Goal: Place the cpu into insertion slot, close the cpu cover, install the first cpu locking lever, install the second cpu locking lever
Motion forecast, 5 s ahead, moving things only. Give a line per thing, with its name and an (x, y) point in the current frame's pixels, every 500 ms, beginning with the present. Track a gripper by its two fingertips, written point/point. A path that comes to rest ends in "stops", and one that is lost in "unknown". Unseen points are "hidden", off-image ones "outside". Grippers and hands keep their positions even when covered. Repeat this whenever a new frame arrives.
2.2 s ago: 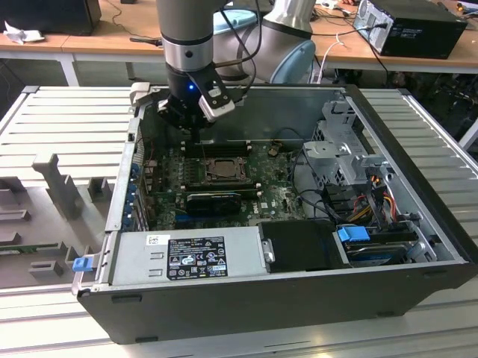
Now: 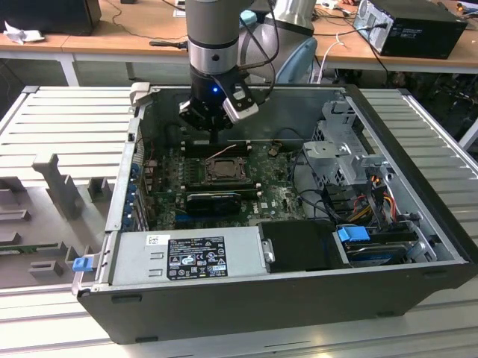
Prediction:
gripper: (214, 143)/(213, 143) (215, 144)/(215, 144) (216, 147)/(216, 147) (216, 148)/(216, 148) (220, 151)/(220, 151) (222, 150)/(222, 150) (226, 150)/(226, 150) (228, 151)/(228, 151) stops

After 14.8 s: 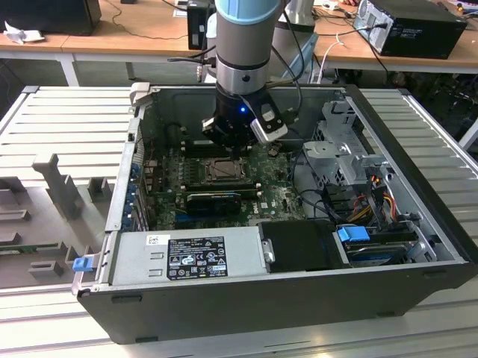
gripper: (235, 159)/(235, 159) (235, 161)/(235, 161) (236, 166)/(236, 166) (236, 174)/(236, 174) (231, 173)/(230, 173) (231, 174)/(230, 174) (231, 174)/(230, 174) (231, 175)/(230, 175) (230, 175)/(230, 175) (229, 176)/(229, 176) (226, 175)/(225, 175)

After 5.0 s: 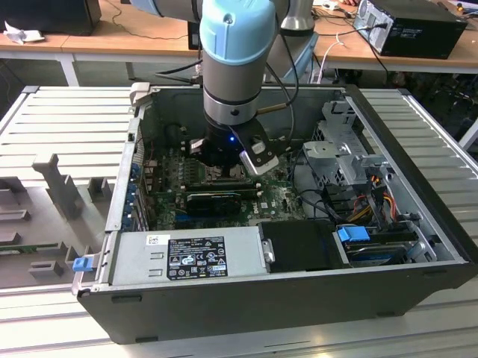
gripper: (226, 175)/(225, 175) (221, 176)/(221, 176) (220, 180)/(220, 180) (216, 181)/(216, 181) (213, 179)/(213, 179) (210, 179)/(210, 179) stops

